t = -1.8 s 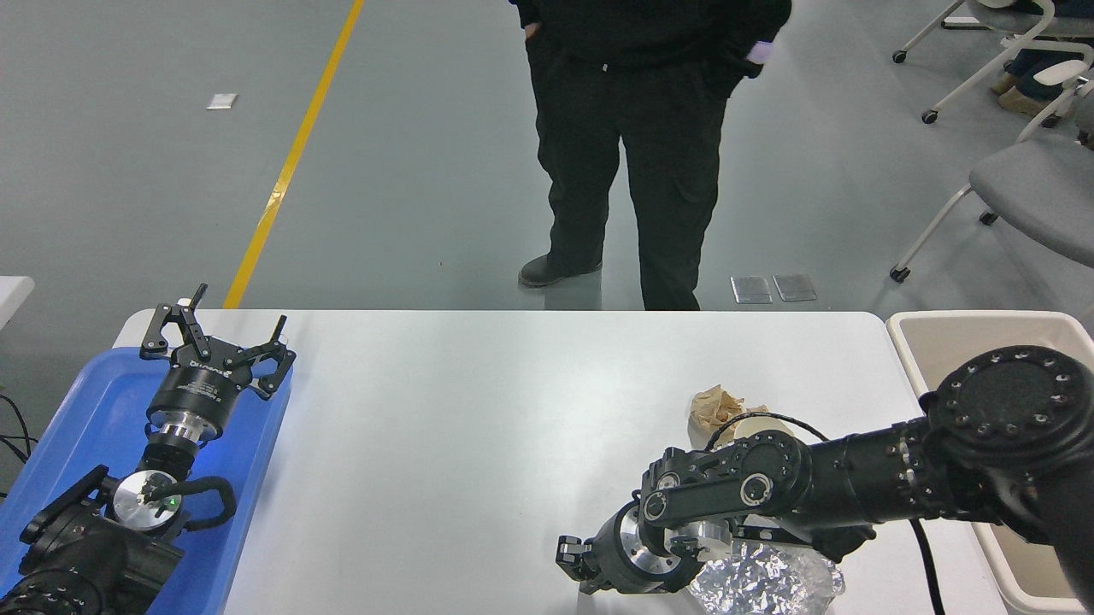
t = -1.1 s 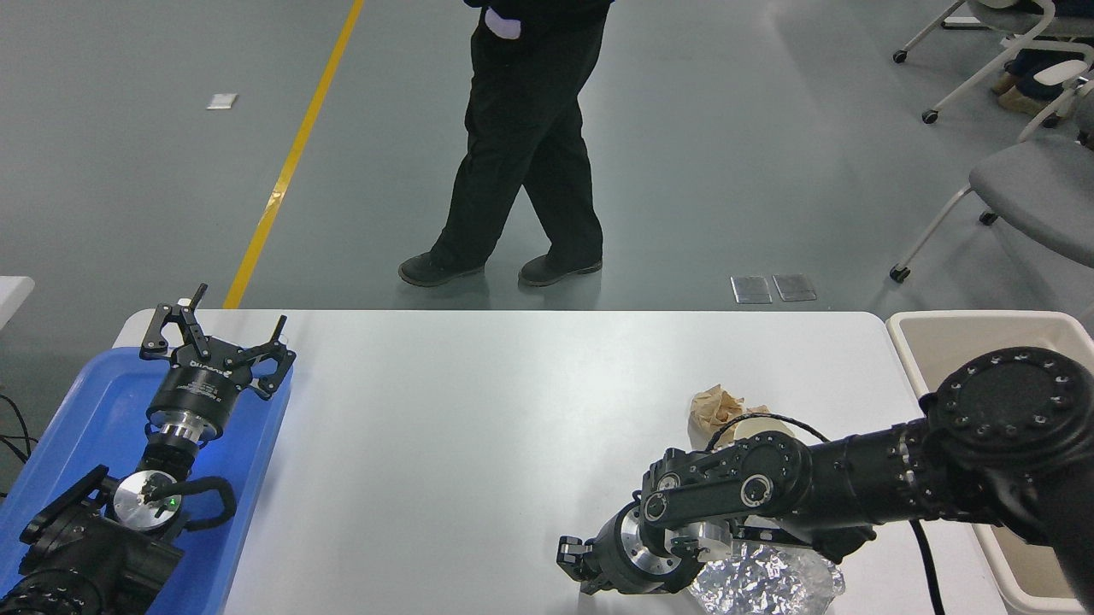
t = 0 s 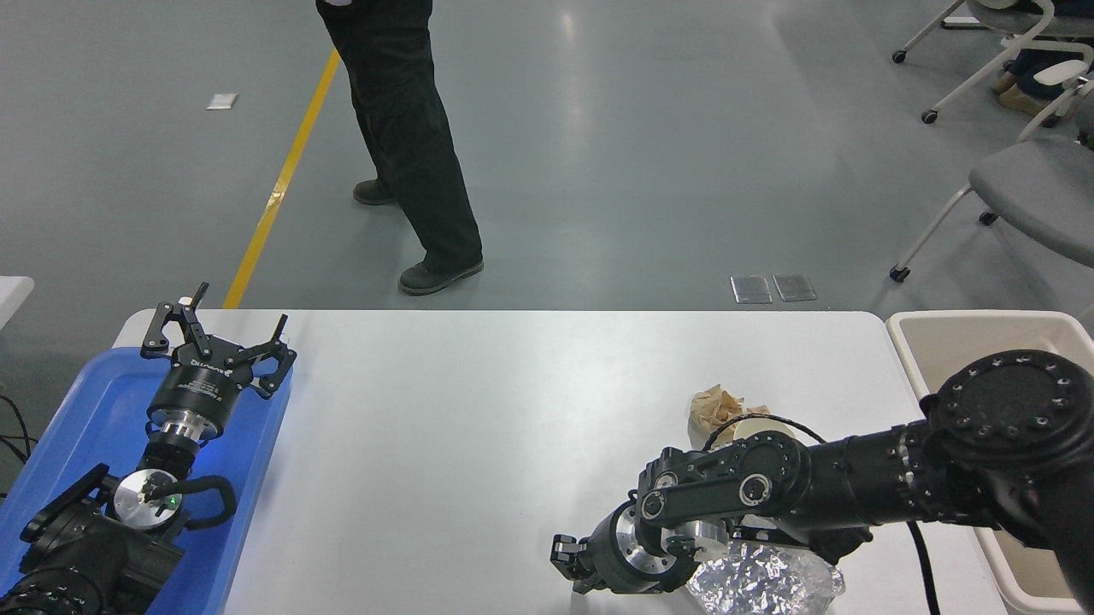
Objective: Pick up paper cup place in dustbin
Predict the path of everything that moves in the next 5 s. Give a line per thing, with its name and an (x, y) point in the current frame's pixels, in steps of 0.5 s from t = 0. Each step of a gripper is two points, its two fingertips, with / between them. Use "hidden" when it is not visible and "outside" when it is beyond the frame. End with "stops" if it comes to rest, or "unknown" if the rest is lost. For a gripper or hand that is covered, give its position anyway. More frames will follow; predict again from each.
robot's right gripper: (581, 587)/(581, 587) (579, 576)/(579, 576) (624, 581)/(624, 581) (752, 489)/(752, 489) (825, 355)/(831, 356) (787, 295)/(899, 312) (809, 305)/(924, 311) (821, 379)/(925, 386) (790, 431)/(871, 443) (787, 449)/(832, 460) (804, 471)/(804, 471)

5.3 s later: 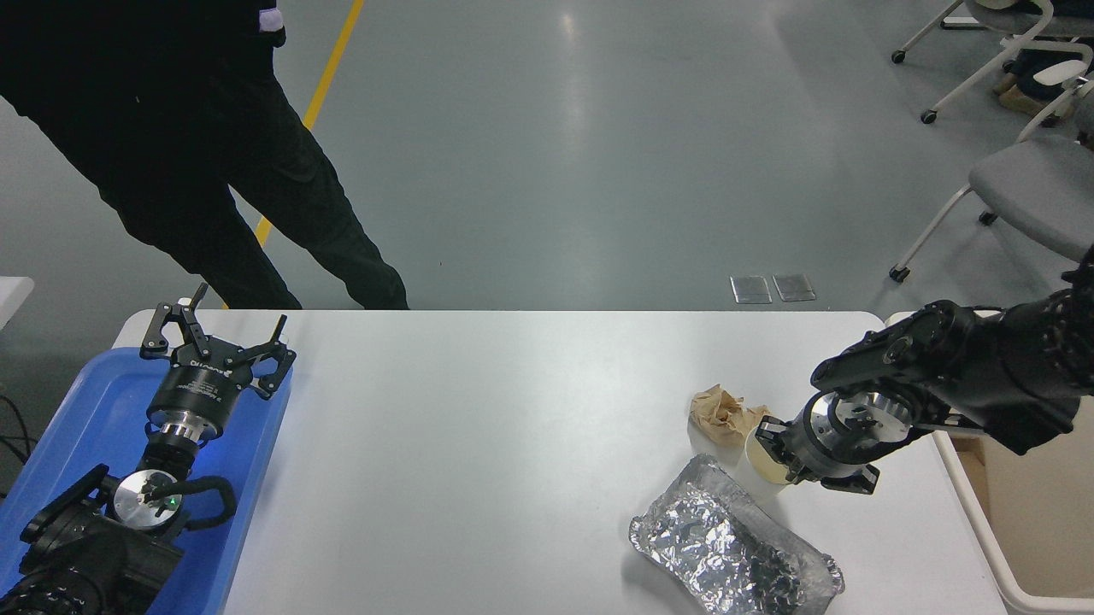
white paper cup: (762, 463) (757, 438) (739, 364) (758, 283) (856, 268) (1005, 290) (1082, 352) (1091, 404) hidden hidden hidden
robot's right gripper: (796, 479)/(796, 479) (795, 452)/(795, 452) (786, 373)/(786, 373) (809, 290)/(809, 290) (889, 271)/(889, 271) (1081, 300)/(1081, 300) outside outside outside (1077, 403)/outside (972, 380)/(1058, 420)

